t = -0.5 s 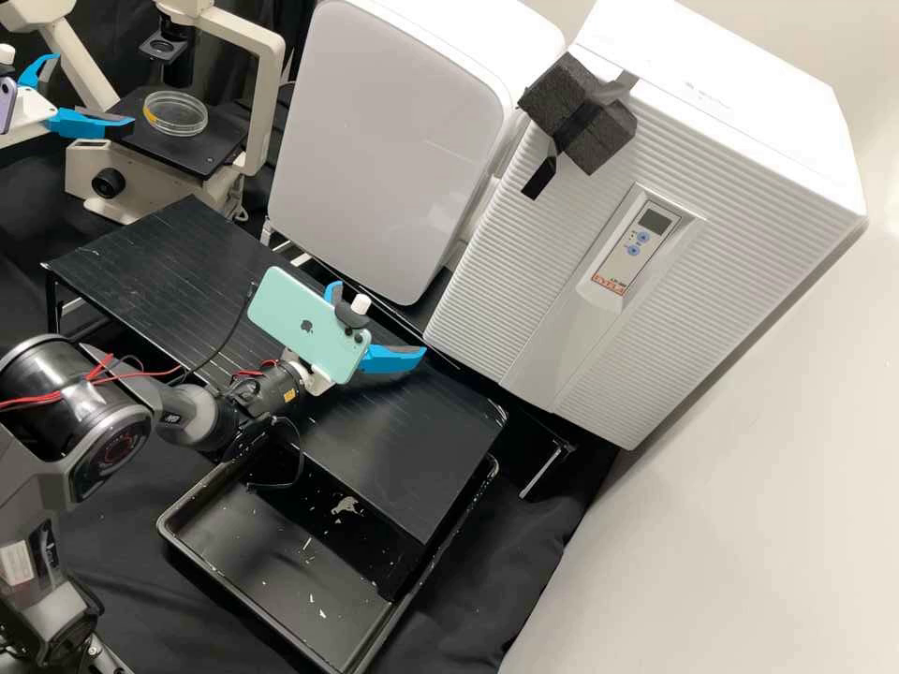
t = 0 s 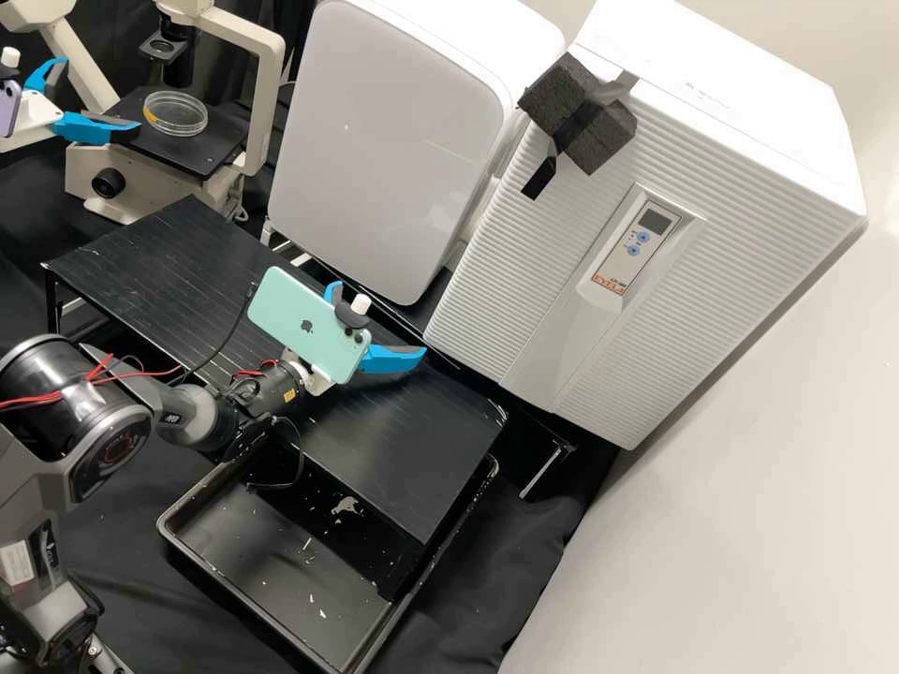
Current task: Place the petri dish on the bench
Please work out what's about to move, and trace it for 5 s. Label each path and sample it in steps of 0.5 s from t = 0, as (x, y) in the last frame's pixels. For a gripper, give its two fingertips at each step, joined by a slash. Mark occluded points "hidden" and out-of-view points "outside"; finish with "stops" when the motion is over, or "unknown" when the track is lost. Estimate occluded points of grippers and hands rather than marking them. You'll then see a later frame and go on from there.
clear petri dish: (176, 112) (176, 112) (176, 112) (176, 112) (176, 112) (176, 112) (176, 112) (175, 113) (173, 114) (182, 134) (202, 194)
left gripper: (66, 59)/(140, 126) (92, 61)/(163, 129) (119, 64)/(185, 131) (136, 74)/(199, 138) (140, 76)/(204, 138) (145, 79)/(208, 136) (152, 83)/(206, 133) (157, 86)/(203, 131) (157, 88)/(202, 133) (171, 104)/(206, 154) (203, 158)/(213, 222)

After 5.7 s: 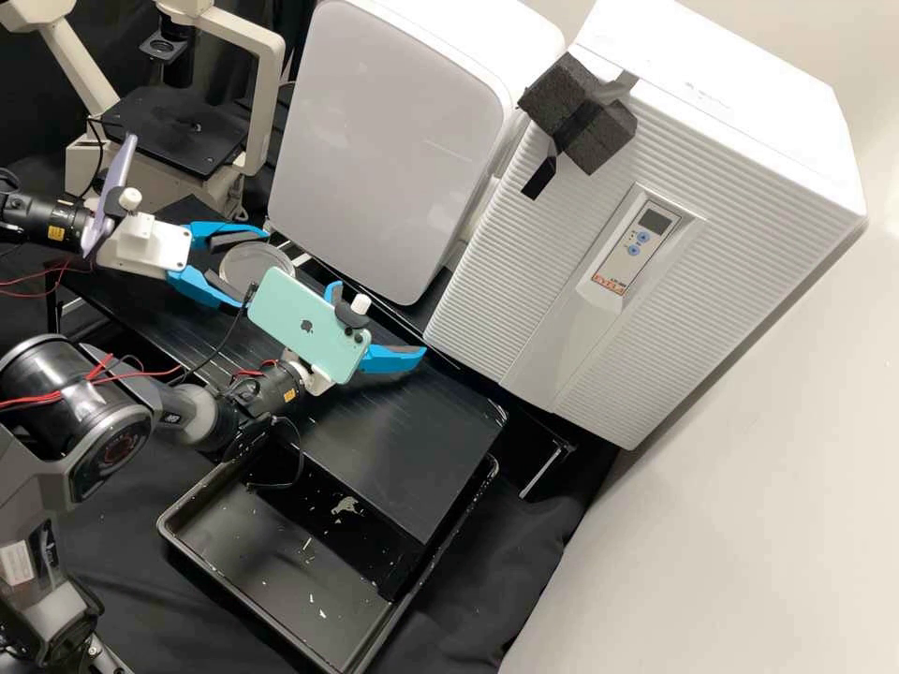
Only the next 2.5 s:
clear petri dish: (257, 272) (250, 307) (254, 313) stops
left gripper: (268, 236)/(246, 307) (272, 275)/(253, 337) (275, 281)/(257, 341) (277, 278)/(253, 348) (231, 226)/(219, 302) (163, 153)/(183, 238)

